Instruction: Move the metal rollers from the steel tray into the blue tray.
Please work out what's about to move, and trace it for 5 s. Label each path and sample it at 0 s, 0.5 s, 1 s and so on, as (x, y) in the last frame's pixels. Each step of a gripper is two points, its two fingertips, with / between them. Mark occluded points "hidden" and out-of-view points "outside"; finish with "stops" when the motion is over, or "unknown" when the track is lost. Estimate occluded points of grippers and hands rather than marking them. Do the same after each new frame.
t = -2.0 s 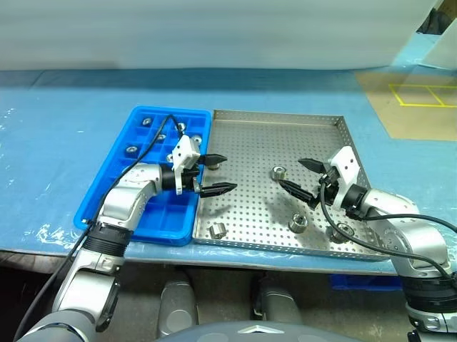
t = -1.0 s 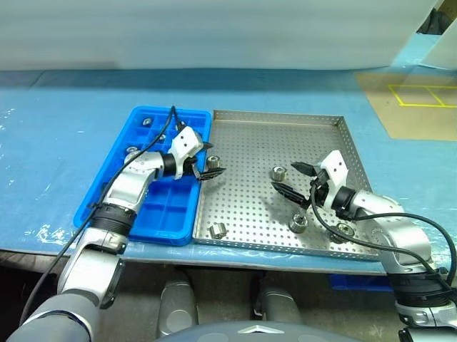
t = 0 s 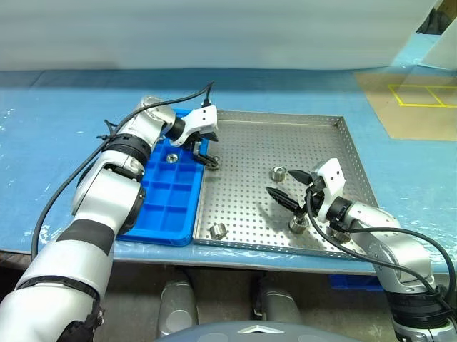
metal roller: (213, 163) (211, 164) (206, 165) (203, 167) (211, 152) (213, 123) (196, 91) (170, 121) hidden hidden hidden
metal roller: (278, 173) (276, 174) (270, 172) (268, 172) (272, 173) (276, 175) (278, 175) (278, 173) hidden hidden hidden
metal roller: (298, 223) (296, 223) (291, 221) (289, 220) (293, 222) (296, 224) (298, 225) (299, 225) (300, 226) (305, 228) (307, 229)
metal roller: (341, 232) (339, 232) (332, 229) (329, 228) (334, 231) (338, 233) (341, 235) (339, 235) (341, 237) (345, 240) (348, 242)
left gripper: (218, 140)/(218, 166) (217, 148)/(214, 173) (212, 157)/(210, 182) (206, 163)/(204, 177) (218, 148)/(222, 157) (216, 113)/(225, 125) (196, 84)/(207, 93) (166, 114)/(181, 119) (125, 140)/(138, 139) (110, 165)/(124, 163) (111, 176)/(127, 175)
right gripper: (287, 171)/(266, 187) (285, 171)/(264, 188) (283, 172)/(262, 189) (281, 171)/(260, 187) (278, 170)/(257, 187) (270, 167)/(250, 186) (266, 167)/(247, 186) (260, 162)/(242, 182) (253, 159)/(238, 182) (249, 158)/(235, 182) (248, 158)/(235, 182)

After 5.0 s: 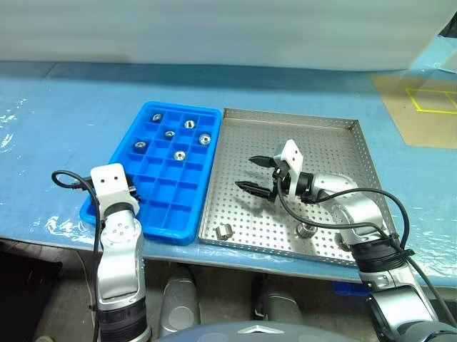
metal roller: hidden hidden (119, 188) (109, 195) (101, 202) (92, 208) (88, 212) (85, 213) (104, 199) hidden hidden
metal roller: hidden hidden (285, 175) (277, 172) (269, 171) (262, 170) (261, 170) (254, 153) (227, 133) (189, 130) (165, 144)
metal roller: (224, 232) (225, 231) (224, 231) (217, 232) (211, 233) (206, 234) (204, 234) (203, 234) (214, 232) (224, 231) (226, 231)
metal roller: (307, 229) (308, 229) (306, 227) (297, 222) (290, 219) (284, 216) (281, 215) (279, 213) (293, 219) (305, 225) (308, 227)
metal roller: hidden hidden hidden hidden (315, 184) (308, 181) (305, 180) (301, 177) hidden hidden hidden
metal roller: (348, 242) (348, 242) (347, 240) (339, 231) (331, 226) (324, 221) (322, 219) (318, 217) (336, 227) (346, 237) (349, 241)
left gripper: (111, 176)/(127, 175) (126, 161)/(165, 162) (187, 116)/(218, 132) (242, 136)/(258, 160) (258, 147)/(272, 171) (262, 157)/(273, 179) (264, 162)/(271, 175) (257, 146)/(266, 157) (228, 125)/(239, 133) (186, 124)/(201, 129) (158, 138)/(174, 138)
right gripper: (248, 158)/(235, 182) (251, 160)/(236, 182) (264, 153)/(246, 174) (289, 161)/(266, 178) (313, 177)/(286, 191) (325, 185)/(293, 196) (330, 187)/(297, 198) (312, 172)/(283, 185) (273, 152)/(252, 170) (241, 145)/(228, 168) (239, 148)/(228, 172)

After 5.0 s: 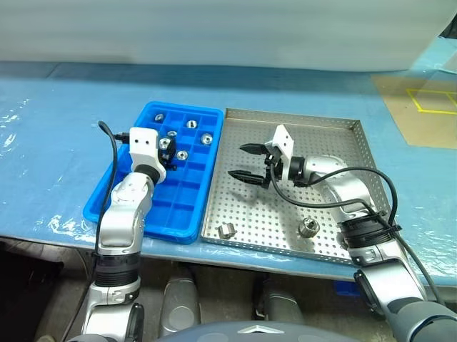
metal roller: hidden (122, 187) (120, 189) (113, 193) (99, 203) hidden hidden hidden hidden hidden hidden
metal roller: (165, 144) (157, 155) (152, 166) (143, 172) (128, 179) hidden hidden hidden hidden hidden hidden
metal roller: (226, 231) (226, 231) (225, 231) (220, 231) (209, 232) (207, 233) (206, 233) (207, 234) (207, 234) (206, 233) hidden
metal roller: (308, 227) (308, 227) (307, 227) (300, 224) (288, 217) (284, 216) (283, 215) (284, 216) (284, 215) (285, 215) (285, 204)
metal roller: hidden hidden hidden hidden (312, 183) (308, 180) (306, 180) (307, 180) (309, 180) (310, 181) (307, 173)
metal roller: (349, 241) (349, 241) (348, 239) (343, 234) (328, 224) (325, 220) (324, 219) (325, 220) hidden hidden hidden
left gripper: (158, 138)/(174, 138) (150, 150)/(166, 150) (170, 150)/(190, 153) (224, 140)/(246, 158) (249, 170)/(251, 201) (228, 208)/(209, 238) (230, 216)/(203, 243) (226, 217)/(199, 245) (218, 230)/(191, 257) (216, 233)/(195, 253) (211, 218)/(203, 232)
right gripper: (239, 148)/(228, 172) (241, 152)/(229, 176) (250, 155)/(237, 179) (275, 164)/(258, 186) (310, 177)/(287, 196) (320, 183)/(294, 202) (320, 183)/(294, 202) (306, 184)/(282, 204) (289, 191)/(267, 216) (283, 192)/(262, 217) (279, 184)/(258, 209)

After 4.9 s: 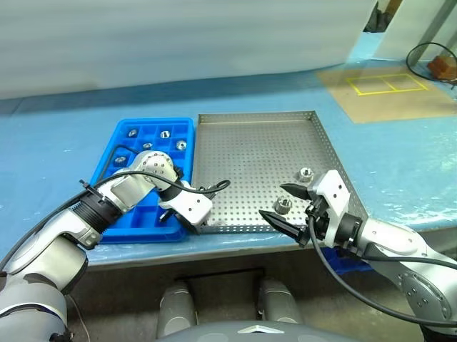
metal roller: hidden (204, 207) (201, 210) (201, 209) (202, 209) (201, 209) (200, 209) (212, 205) (200, 185) (180, 161) (166, 169)
metal roller: (283, 205) (291, 198) (288, 199) (287, 199) (287, 199) (285, 199) (284, 198) (285, 199) (296, 203) (309, 209) (320, 215)
metal roller: (305, 175) (316, 168) (313, 168) (313, 168) (313, 168) (312, 168) (310, 167) (311, 167) (326, 173) (343, 181) hidden
left gripper: (206, 223)/(199, 234) (231, 200)/(221, 227) (233, 187)/(219, 210) (222, 188)/(208, 212) (217, 190)/(204, 214) (214, 193)/(201, 216) (212, 196)/(198, 217) (217, 197)/(212, 212) (201, 179)/(204, 189) (180, 155)/(189, 162) (168, 156)/(182, 161)
right gripper: (280, 185)/(258, 210) (277, 181)/(256, 205) (277, 184)/(256, 207) (276, 186)/(255, 209) (276, 186)/(254, 210) (276, 188)/(254, 211) (277, 189)/(255, 211) (276, 188)/(254, 210) (251, 175)/(237, 200) (221, 159)/(216, 188) (207, 152)/(208, 183)

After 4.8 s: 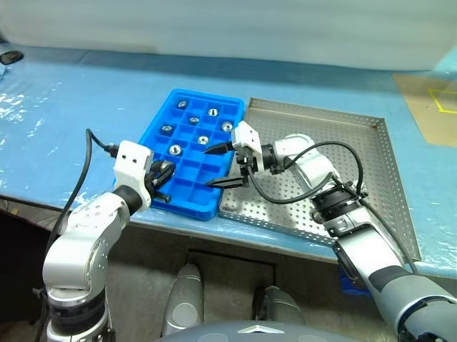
metal roller: hidden hidden hidden hidden hidden hidden (113, 183) (119, 179) (136, 170) (142, 166) (136, 168)
metal roller: (175, 150) hidden hidden hidden hidden hidden (137, 162) hidden hidden (169, 150) (163, 151)
metal roller: (166, 167) (167, 173) (168, 179) hidden hidden hidden hidden hidden hidden hidden hidden
metal roller: (319, 214) (322, 215) (325, 215) (317, 209) (305, 205) (293, 200) (269, 182) (225, 144) (196, 151) (181, 158) hidden
metal roller: hidden hidden hidden hidden hidden hidden hidden hidden (341, 178) (351, 182) hidden
left gripper: (162, 161)/(176, 165) (176, 149)/(191, 155) (190, 137)/(206, 145) (216, 133)/(231, 144) (226, 146)/(238, 161) (237, 158)/(244, 177) (231, 164)/(237, 183) (200, 159)/(211, 175) (185, 173)/(198, 188) (187, 173)/(202, 187) (214, 163)/(227, 178)
right gripper: (203, 152)/(205, 183) (212, 152)/(212, 183) (222, 152)/(219, 182) (246, 154)/(237, 182) (261, 168)/(253, 189) (276, 182)/(270, 197) (267, 176)/(261, 186) (223, 140)/(216, 148) (195, 147)/(188, 158) (205, 148)/(194, 160) (266, 133)/(247, 145)

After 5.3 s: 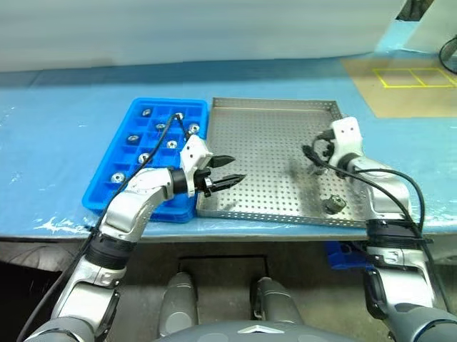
metal roller: (118, 177) (110, 182) (111, 181) (115, 179) hidden hidden (138, 166) (124, 174) (113, 180) (103, 187) (129, 171)
metal roller: (144, 158) (136, 161) (137, 161) (142, 158) (164, 150) (167, 148) (165, 149) (151, 155) (140, 160) (129, 165) (156, 152)
metal roller: hidden hidden hidden hidden hidden hidden (151, 180) hidden hidden (118, 200) hidden
metal roller: (318, 167) (310, 166) (298, 161) (240, 126) (204, 133) (201, 145) (202, 152) hidden hidden (170, 160) (196, 155)
metal roller: (334, 204) (326, 198) (326, 198) hidden (356, 217) (359, 219) hidden (334, 200) (316, 181) (297, 162) (208, 150)
left gripper: (236, 159)/(246, 175) (242, 162)/(250, 180) (235, 162)/(244, 179) (210, 158)/(222, 173) (183, 169)/(201, 181) (180, 167)/(197, 180) (215, 160)/(229, 174) (233, 158)/(244, 174) (238, 158)/(248, 175) (242, 157)/(251, 176) (191, 170)/(206, 185)
right gripper: (319, 135)/(303, 148) (323, 146)/(306, 161) (301, 149)/(289, 161) (241, 122)/(231, 129) (206, 128)/(198, 138) (203, 138)/(196, 150) (262, 141)/(244, 156) (299, 157)/(281, 171) (298, 157)/(284, 168) (298, 157)/(288, 165) (208, 145)/(201, 155)

